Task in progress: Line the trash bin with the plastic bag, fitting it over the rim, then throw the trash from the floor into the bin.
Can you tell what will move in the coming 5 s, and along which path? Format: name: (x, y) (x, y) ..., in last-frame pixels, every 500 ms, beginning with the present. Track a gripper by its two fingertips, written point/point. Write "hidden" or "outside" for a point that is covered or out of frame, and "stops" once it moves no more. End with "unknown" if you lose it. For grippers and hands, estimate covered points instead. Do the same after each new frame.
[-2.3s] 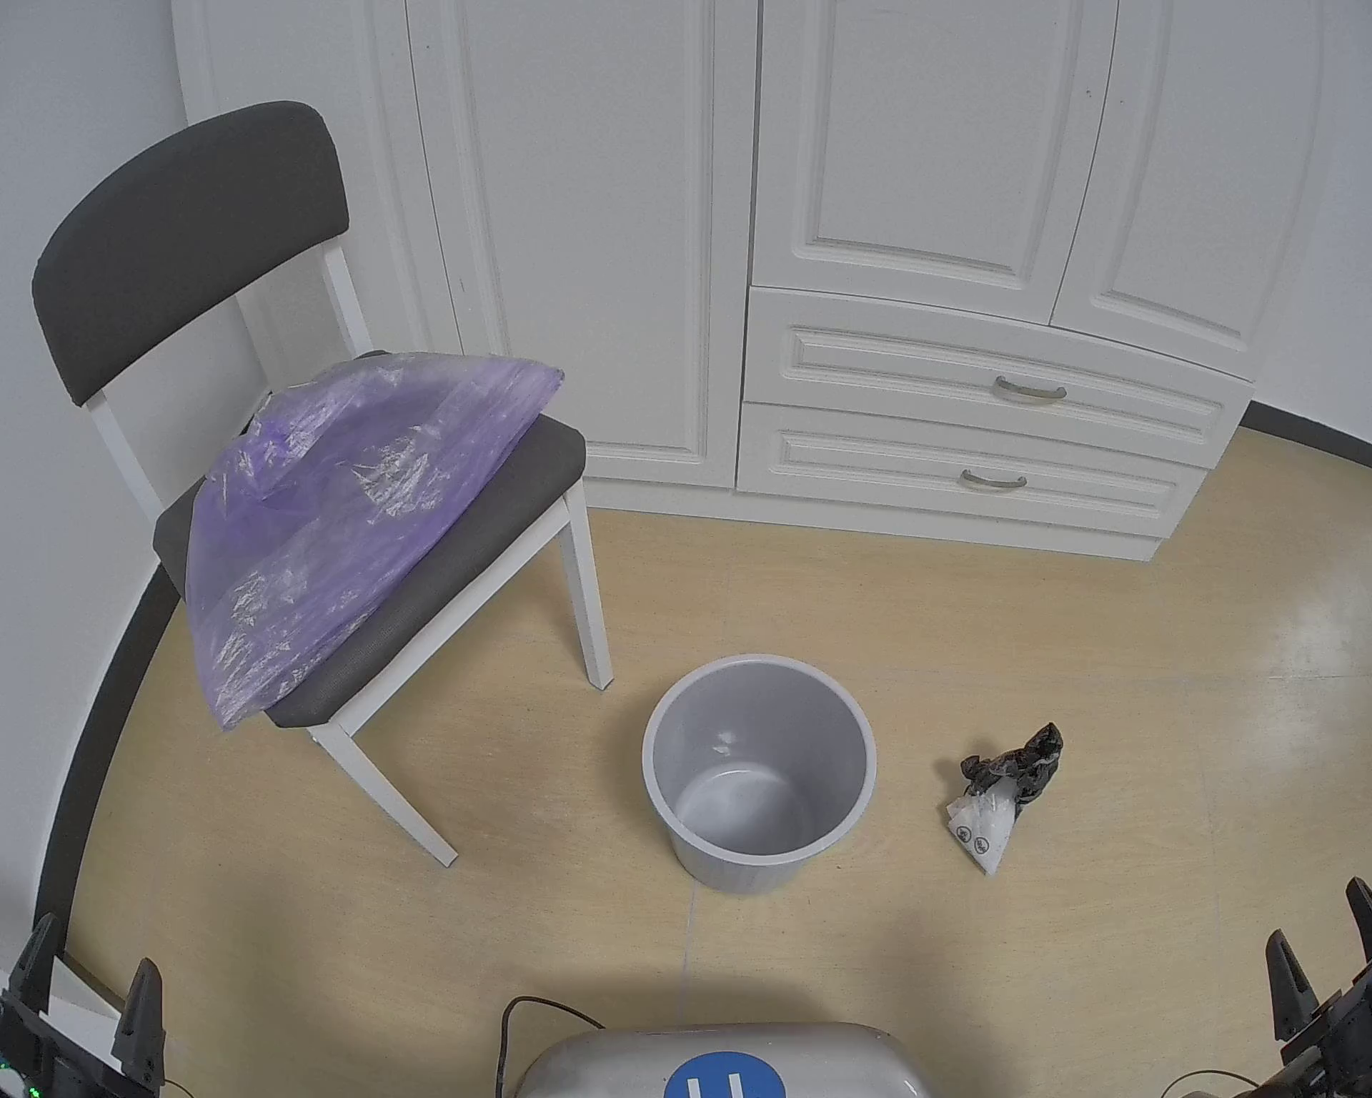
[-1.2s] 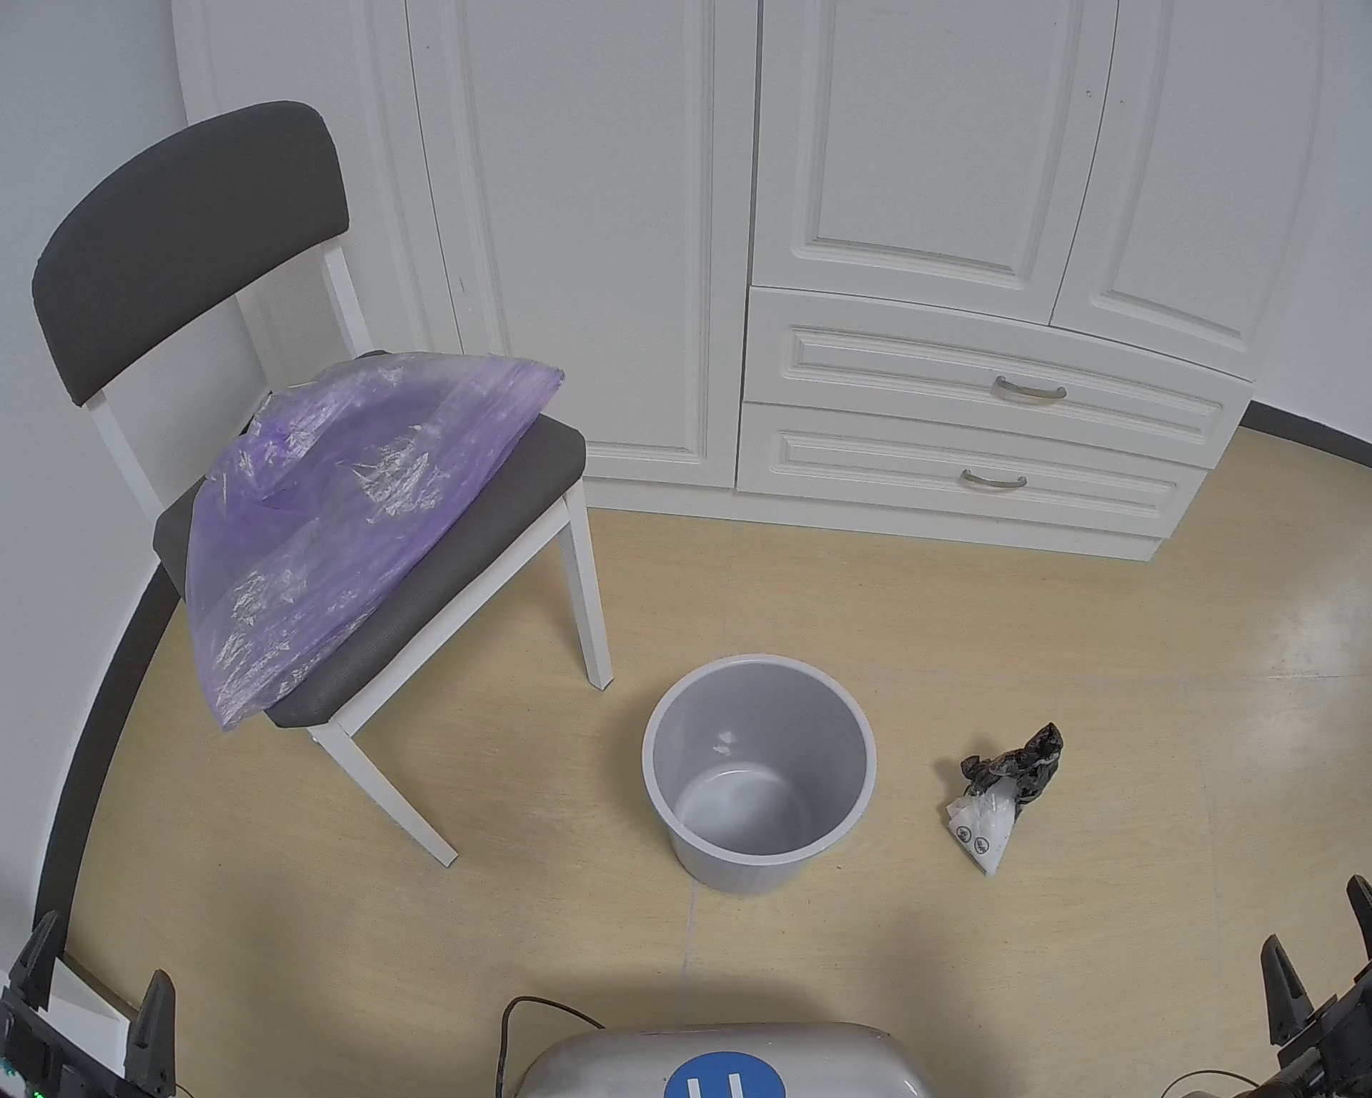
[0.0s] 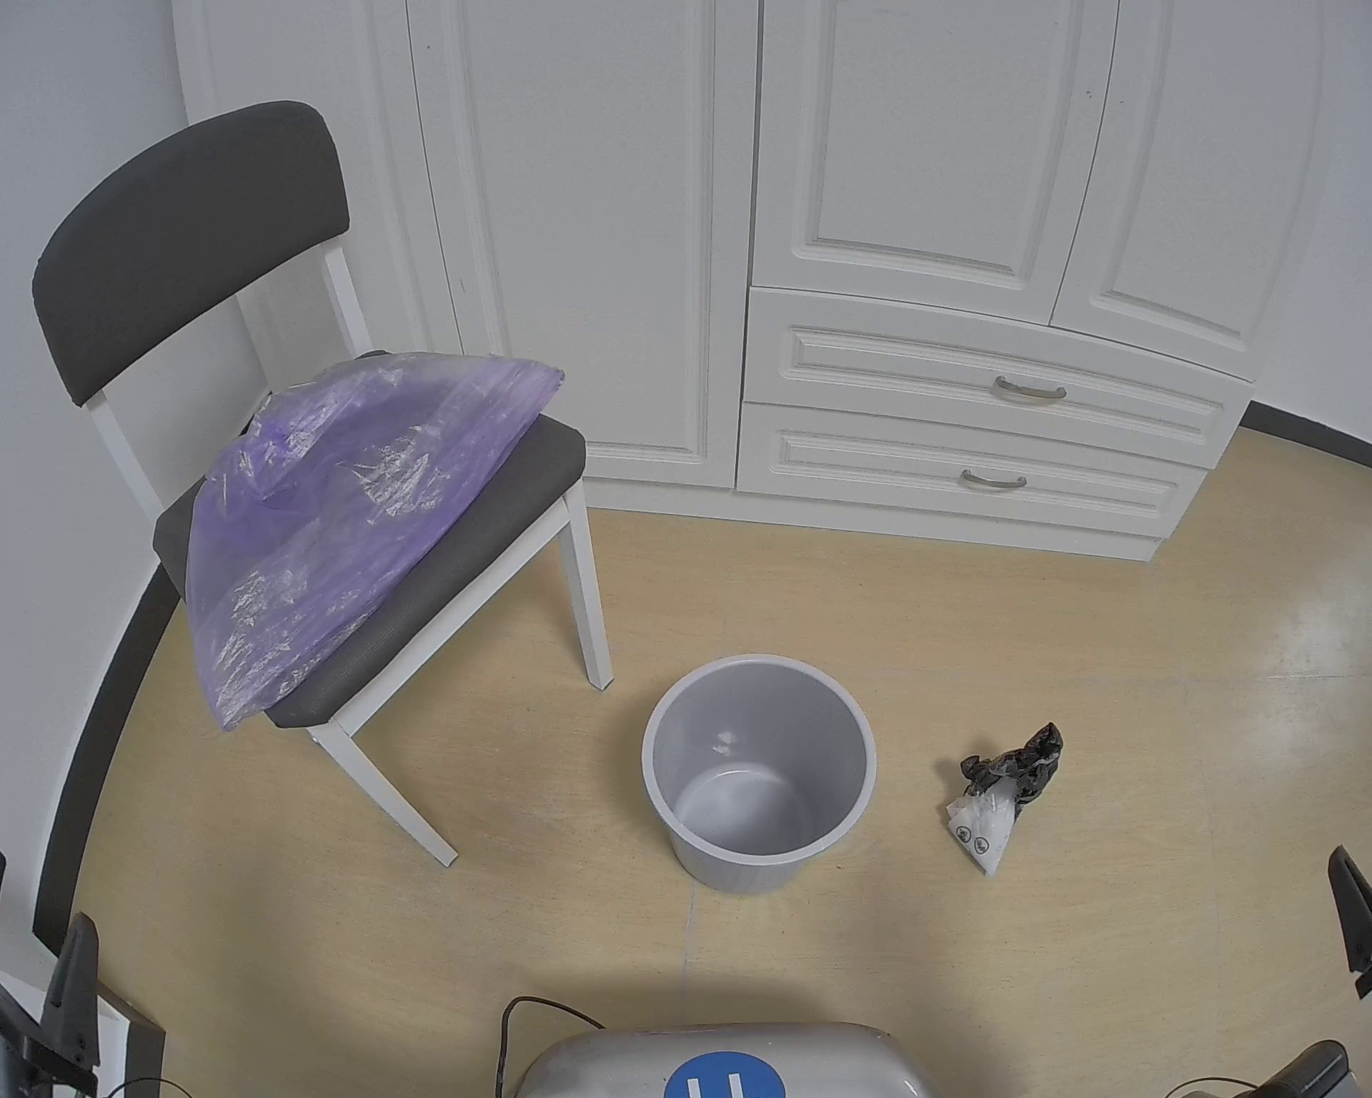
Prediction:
purple plastic bag: (343, 504) (343, 504) (343, 504) (343, 504) (343, 504) (343, 501) (344, 495) (349, 485) (355, 474) (362, 463) (362, 459)
robot's left gripper: (1, 855)/(84, 915) (31, 759)/(137, 812) (80, 676)/(184, 750) (154, 640)/(254, 715) (200, 621)/(294, 697) (175, 592)/(264, 668) (132, 528)/(223, 602) (157, 554)/(244, 629) (184, 515)/(267, 587) (199, 523)/(279, 595) (238, 553)/(243, 558)
robot's right gripper: (1337, 852)/outside (1306, 636)/outside (1244, 595)/(1319, 552) (1238, 603)/(1309, 564) (1234, 608)/(1306, 569) stops

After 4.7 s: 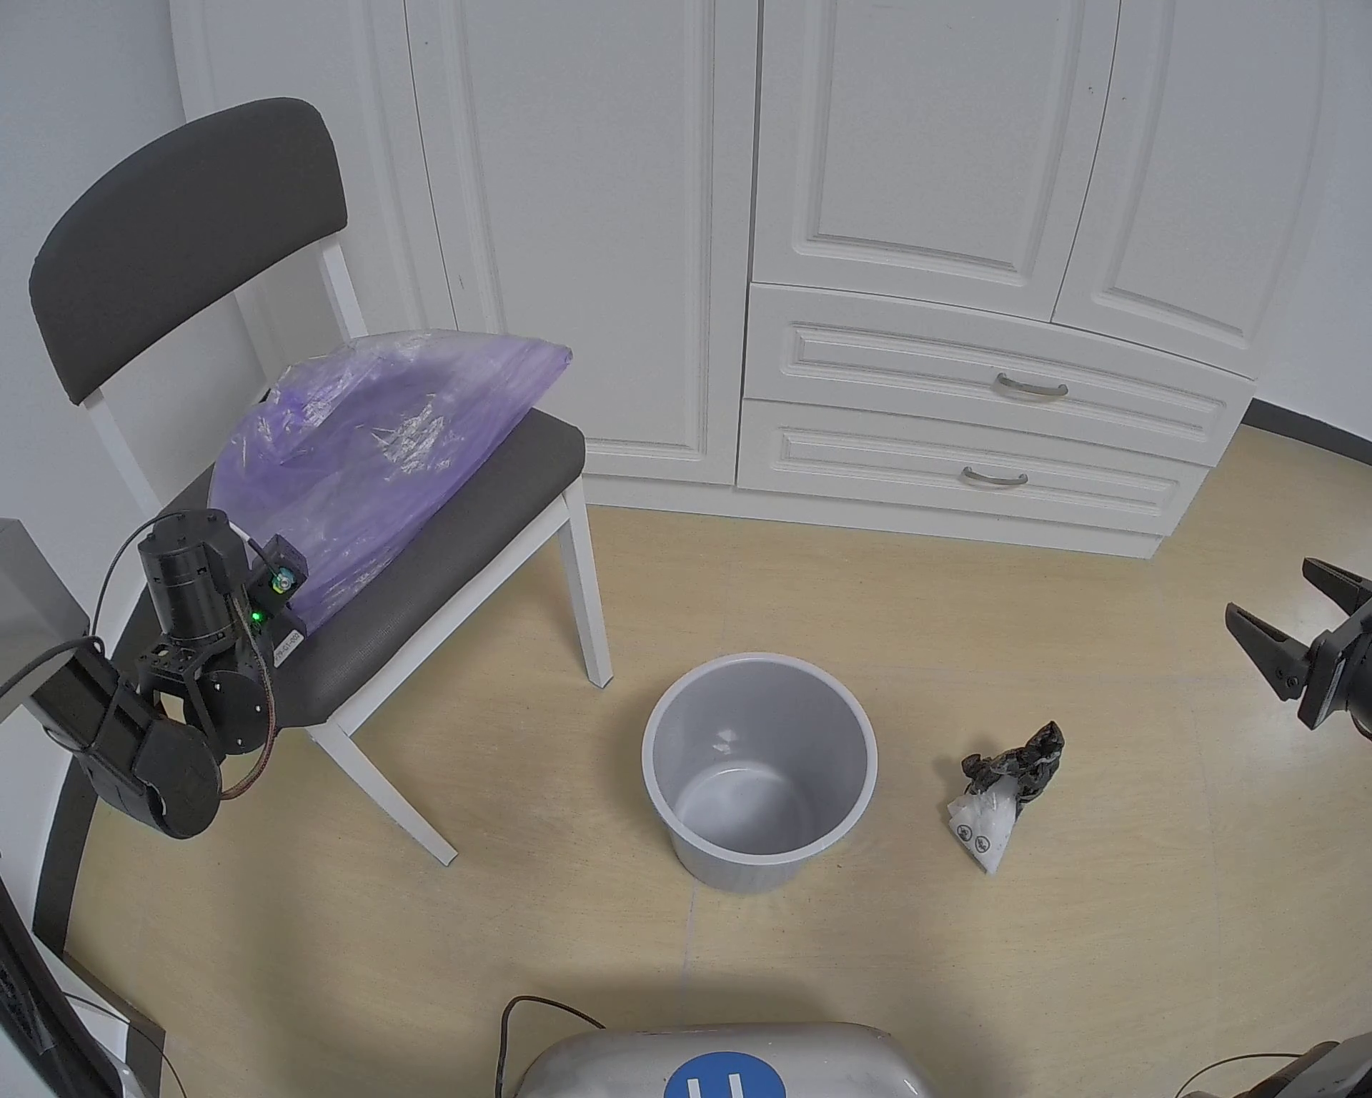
purple plastic bag: (364, 459) (369, 460) (387, 462) (409, 466) (445, 473) (497, 497) (564, 525) (604, 542) (617, 571) (612, 607) (607, 644)
robot's left gripper: (202, 528)/(275, 594) (242, 537)/(247, 541) (301, 525)/(307, 528) (340, 497)/(347, 499) (453, 485)/(460, 487) (489, 497)/(497, 499) (545, 484)/(554, 487) (542, 461)/(552, 464) (561, 475)/(573, 480) (557, 477)/(568, 481) (530, 409)/(542, 413)
robot's right gripper: (1233, 612)/(1305, 568) (1226, 608)/(1300, 559) (1221, 585)/(1298, 533) (1153, 579)/(1246, 527) (1067, 605)/(1165, 553) (984, 682)/(1093, 609) (939, 704)/(1051, 636) (854, 690)/(970, 640) (852, 683)/(964, 644) (847, 729)/(955, 683) (806, 805)/(902, 750)

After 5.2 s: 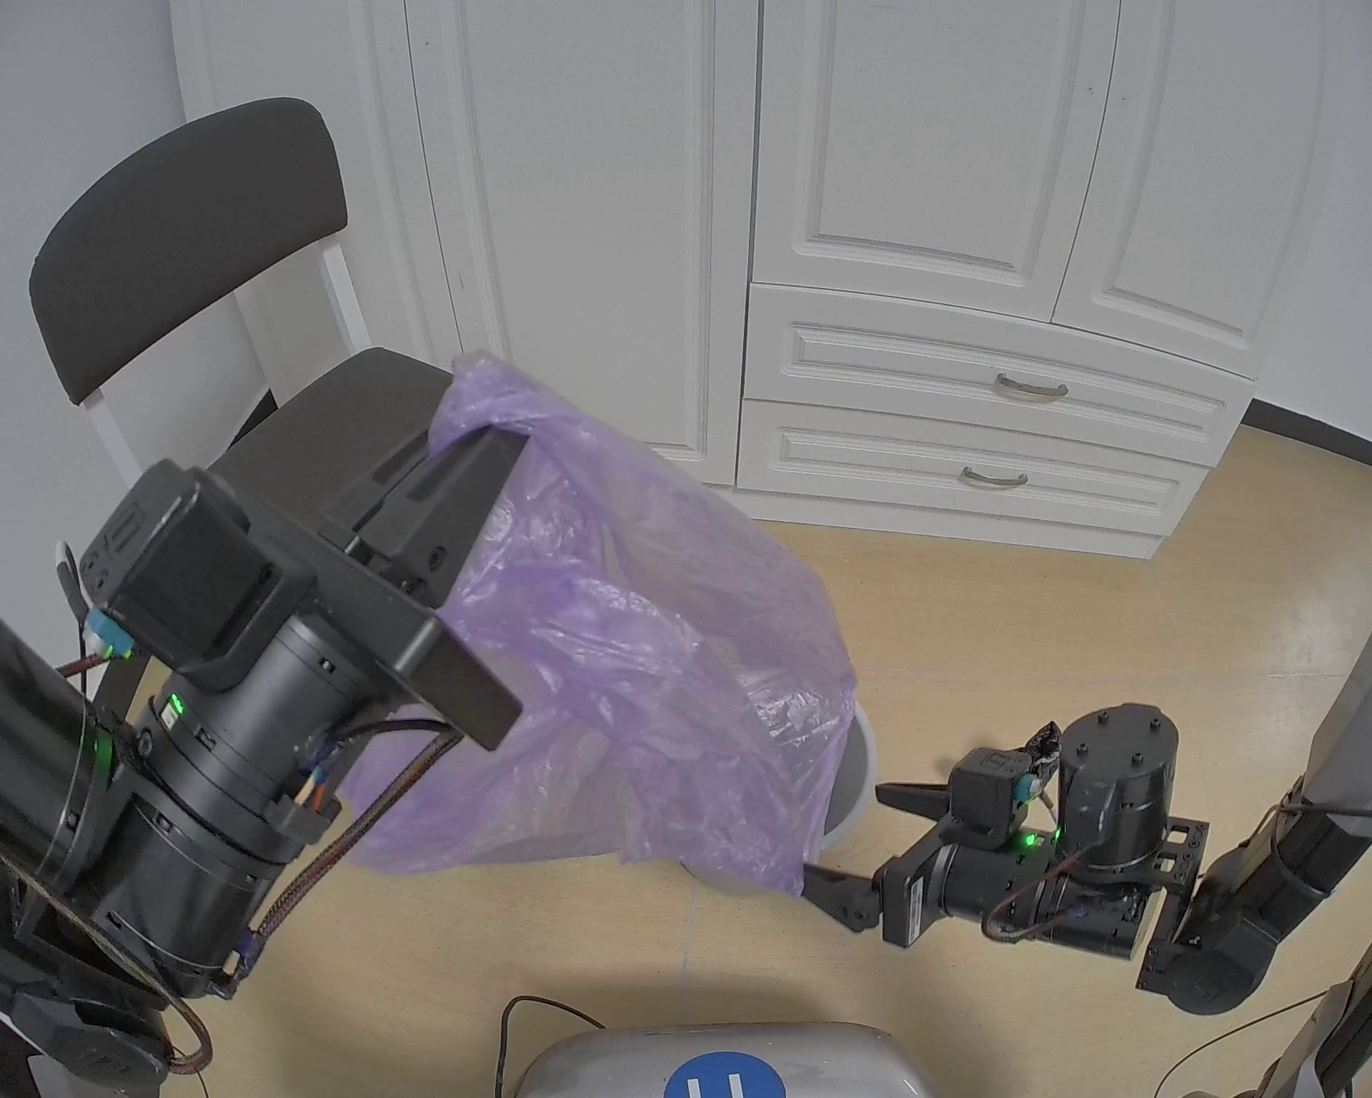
purple plastic bag: (605, 658) (575, 631) (546, 603) (521, 582) (505, 578) (499, 585) (496, 591) (491, 591) (490, 594) (489, 598) (483, 580)
robot's left gripper: (511, 390)/(523, 394) (441, 345)/(452, 349) (401, 320)/(411, 323) (366, 293)/(376, 295) (343, 272)/(353, 274) (335, 268)/(344, 269) (340, 274)/(349, 276) (347, 276)/(357, 278) (360, 293)/(369, 296) (367, 300)/(378, 304) (397, 329)/(408, 334)
robot's right gripper: (785, 864)/(879, 795) (822, 807)/(919, 739) (814, 730)/(913, 706) (774, 630)/(868, 665) (765, 643)/(836, 665) (741, 746)/(808, 755) (736, 733)/(805, 740) (739, 700)/(809, 713) (731, 687)/(802, 702) (728, 703)/(801, 715) (720, 695)/(793, 710)

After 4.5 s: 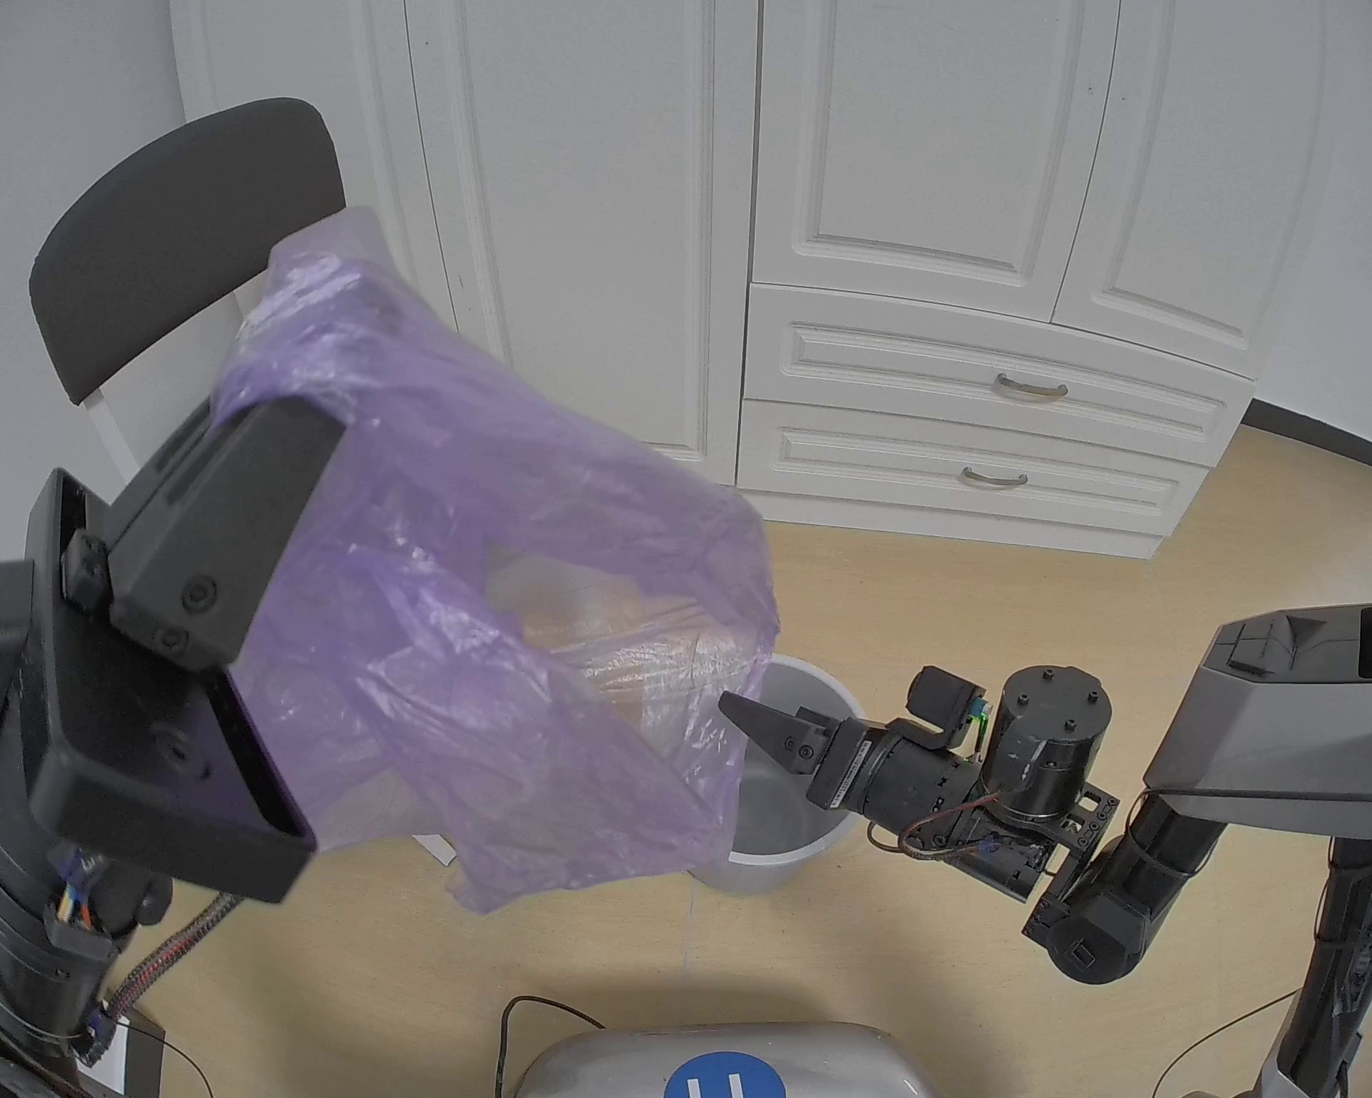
purple plastic bag: (489, 598) (483, 580) (511, 616) (544, 673) (558, 703) (581, 715) (683, 707) (796, 746) (826, 765) (817, 746) (808, 725)
robot's left gripper: (367, 300)/(378, 304) (397, 329)/(408, 334) (452, 379)/(464, 386) (478, 388)/(492, 396) (469, 381)/(482, 388) (484, 412)/(498, 421) (534, 478)/(547, 486) (589, 559)/(600, 565) (527, 590)/(536, 594) (512, 580)/(520, 584) (491, 568)/(499, 572)
robot's right gripper: (728, 703)/(801, 715) (720, 695)/(793, 710) (737, 614)/(806, 638) (718, 686)/(788, 699) (709, 762)/(779, 763) (761, 738)/(764, 738) (891, 572)/(894, 572) (989, 610)/(993, 610) (1091, 597)/(1096, 594) (1105, 664)/(1111, 660) (1119, 690)/(1124, 686)

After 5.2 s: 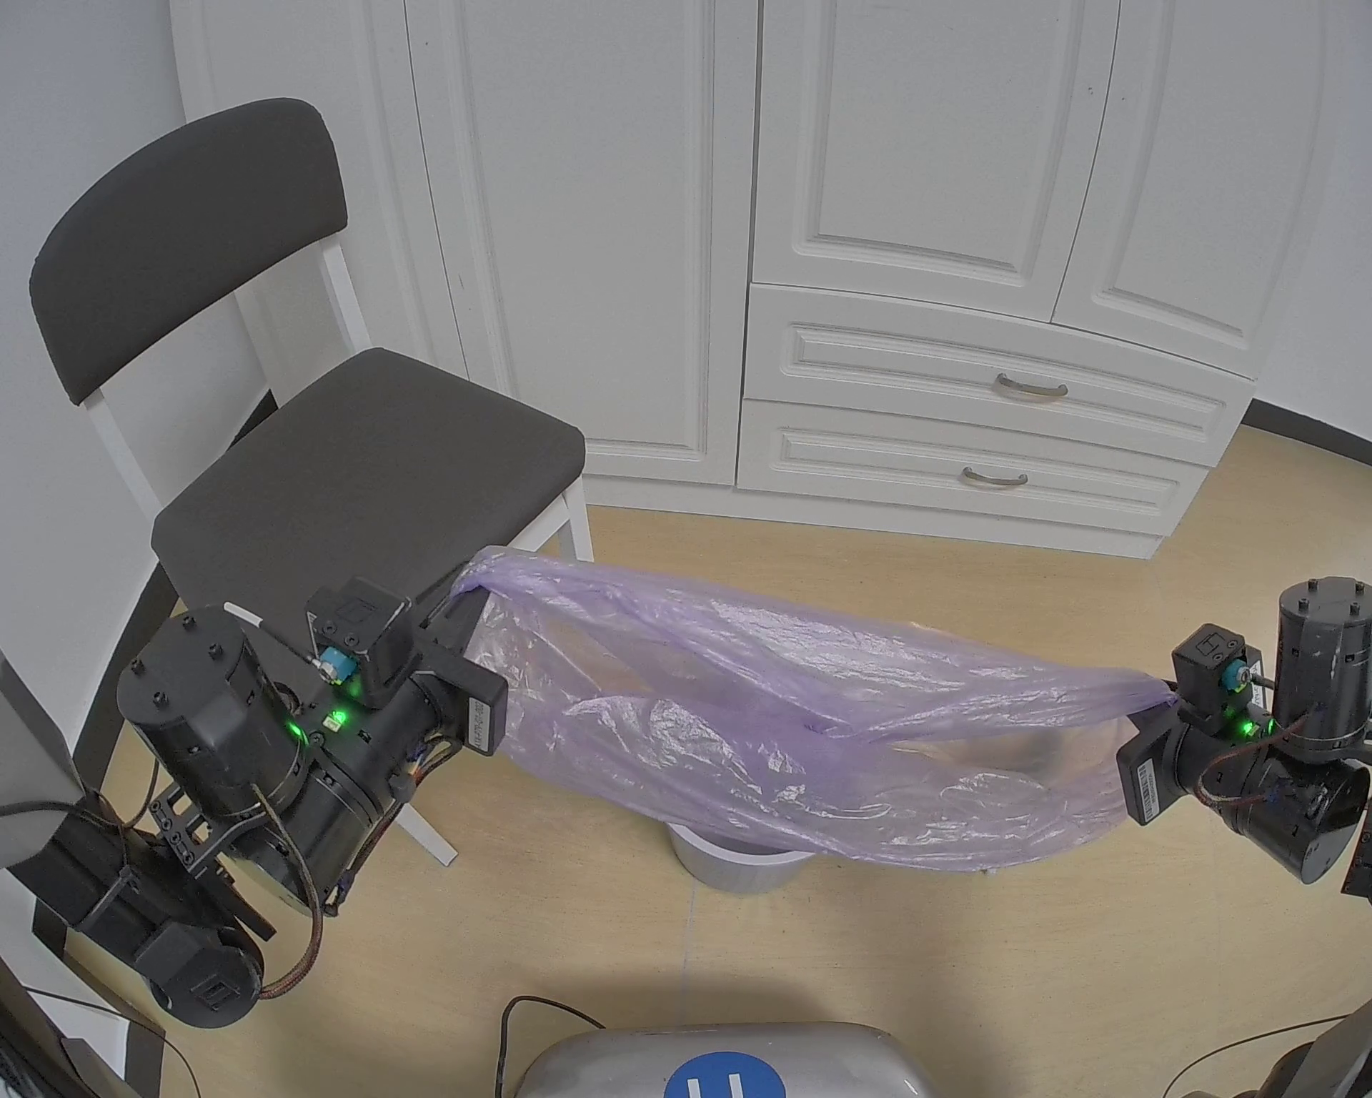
purple plastic bag: (804, 716) (802, 704) (814, 712) (833, 733) (853, 755) (866, 781) (873, 786) (872, 759) (856, 725) (840, 682) (841, 742)
robot's left gripper: (475, 564)/(483, 568) (456, 566)/(464, 569) (440, 558)/(448, 562) (494, 533)/(502, 537) (611, 548)/(620, 552) (669, 579)/(680, 584) (668, 583)/(678, 588) (682, 585)/(692, 590) (669, 577)/(678, 581) (667, 525)/(676, 527) (705, 582)/(712, 583)
robot's right gripper: (1124, 689)/(1130, 685) (1149, 676)/(1154, 672) (1169, 680)/(1174, 676) (1146, 618)/(1151, 614) (1096, 649)/(1102, 644) (1088, 672)/(1095, 665) (1094, 683)/(1101, 677) (1082, 633)/(1088, 628) (1042, 574)/(1049, 571) (990, 552)/(996, 551) (956, 601)/(962, 601)

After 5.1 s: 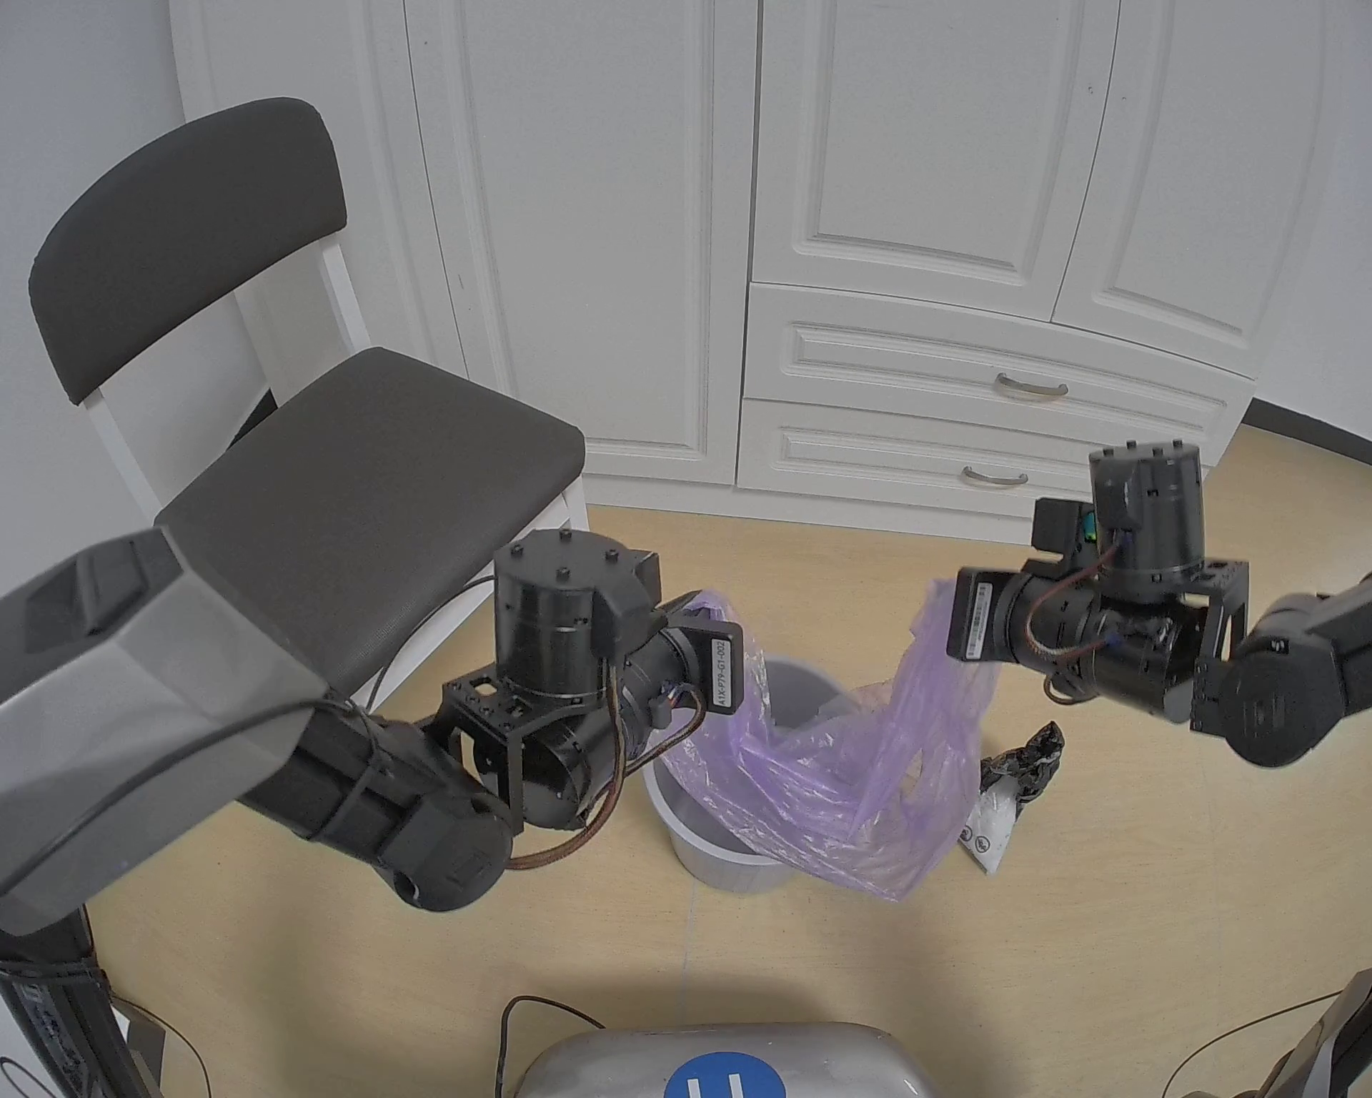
purple plastic bag: (843, 759) (821, 751) (800, 742) (776, 748) (806, 776) (803, 775) (787, 768) (744, 766) (753, 762) (759, 761) (765, 760)
robot's left gripper: (699, 601)/(706, 602) (687, 545)/(694, 544) (737, 580)/(744, 578) (755, 602)/(761, 601) (798, 649)/(804, 648) (780, 643)/(785, 641) (724, 644)/(729, 642) (705, 617)/(709, 615) (712, 615)/(717, 614) (676, 633)/(681, 632) (592, 664)/(598, 665)
robot's right gripper: (943, 591)/(948, 591) (877, 538)/(881, 540) (845, 601)/(850, 603) (814, 634)/(819, 635) (856, 670)/(860, 671) (879, 678)/(884, 679) (871, 650)/(874, 651) (772, 659)/(776, 661) (812, 661)/(815, 663) (896, 650)/(901, 649) (950, 686)/(954, 684)

